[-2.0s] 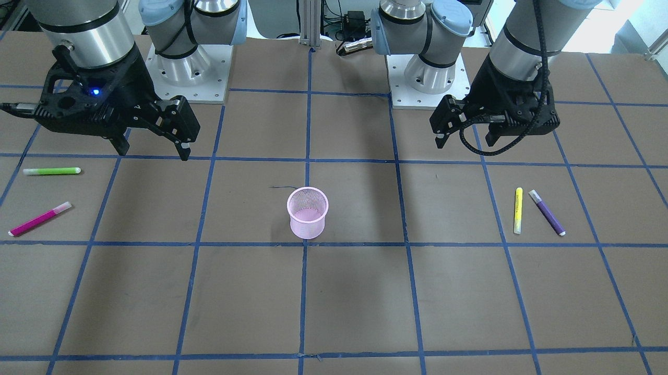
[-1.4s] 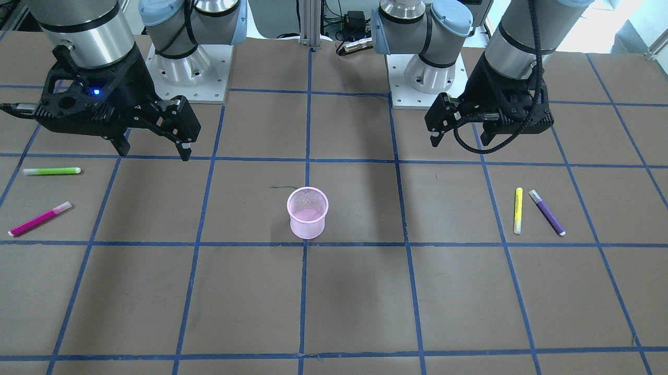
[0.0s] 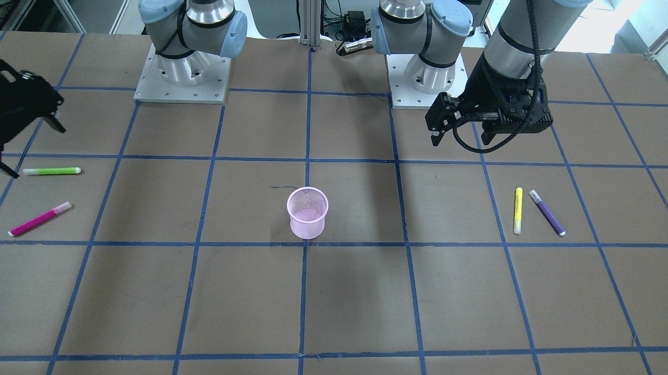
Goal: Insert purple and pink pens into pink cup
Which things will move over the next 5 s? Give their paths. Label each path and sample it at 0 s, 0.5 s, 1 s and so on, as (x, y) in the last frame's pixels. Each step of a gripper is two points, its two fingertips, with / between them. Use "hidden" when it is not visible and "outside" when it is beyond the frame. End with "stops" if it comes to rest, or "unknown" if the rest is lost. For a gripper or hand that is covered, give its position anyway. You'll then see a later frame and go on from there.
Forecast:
pink pen: (41, 219) (41, 219) (41, 219) (41, 219) (41, 219) (41, 219) (41, 219) (39, 218) (41, 217) (86, 204) (160, 198)
robot's left gripper: (481, 142)/(435, 143) (481, 140)/(436, 141) (483, 139)/(437, 140) (483, 132)/(437, 130) (482, 127)/(436, 123) (481, 125)/(436, 121) (480, 121)/(435, 117) (479, 120)/(434, 116) (478, 121)/(434, 117) (483, 122)/(438, 118) (516, 138)/(470, 136)
robot's right gripper: (63, 132)/(19, 173) outside outside outside (3, 189)/(7, 215) (14, 208)/(19, 233) (20, 214)/(23, 236) (23, 223)/(24, 229) (19, 222)/(19, 227) (63, 208)/(63, 215) (161, 194)/(160, 202)

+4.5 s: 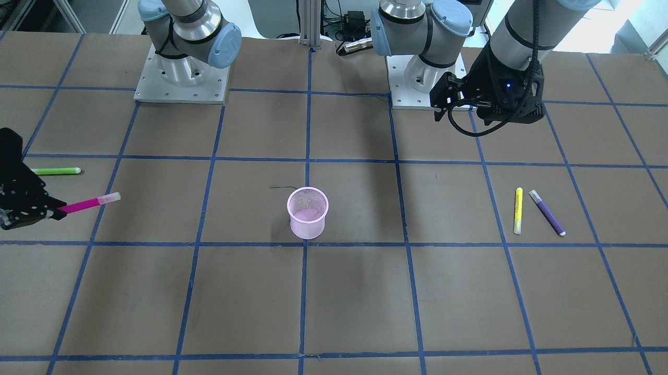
pink pen: (86, 204) (160, 198) (234, 192) (276, 194) (290, 202) (303, 210) stops
purple pen: (547, 213) (547, 213) (547, 213) (547, 213) (547, 213) (547, 213) (547, 213) (551, 213) (560, 215) (556, 234) (502, 245)
robot's left gripper: (483, 122)/(438, 118) (516, 138)/(470, 136) (598, 160)/(561, 168) (612, 187)/(583, 199) (589, 210)/(562, 221) (576, 221)/(553, 231) (567, 225)/(549, 233) (561, 229)/(554, 232) (575, 231)/(568, 234) (600, 251)/(591, 254) (533, 273)/(522, 276)
robot's right gripper: (63, 208)/(63, 215) (161, 194)/(160, 202) (231, 183)/(230, 191) (260, 180)/(258, 187) (278, 187)/(277, 193) (285, 187)/(282, 207) (261, 181)/(247, 217) (187, 154)/(143, 185) (191, 148)/(132, 159) (206, 149)/(149, 151) (210, 141)/(156, 142)

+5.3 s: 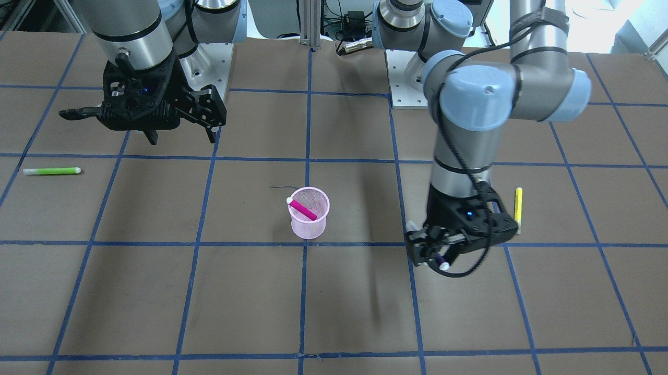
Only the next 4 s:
purple pen: (428, 246) (379, 233) (330, 220) (321, 216) (319, 215) (316, 214) stops
robot's left gripper: (450, 266)/(438, 270) (374, 250)/(362, 254) (341, 238)/(330, 241) (336, 229)/(326, 233) (335, 228)/(325, 232) (347, 220)/(311, 232) (400, 218)/(356, 230) (474, 185)/(427, 192) (479, 150)/(433, 154)

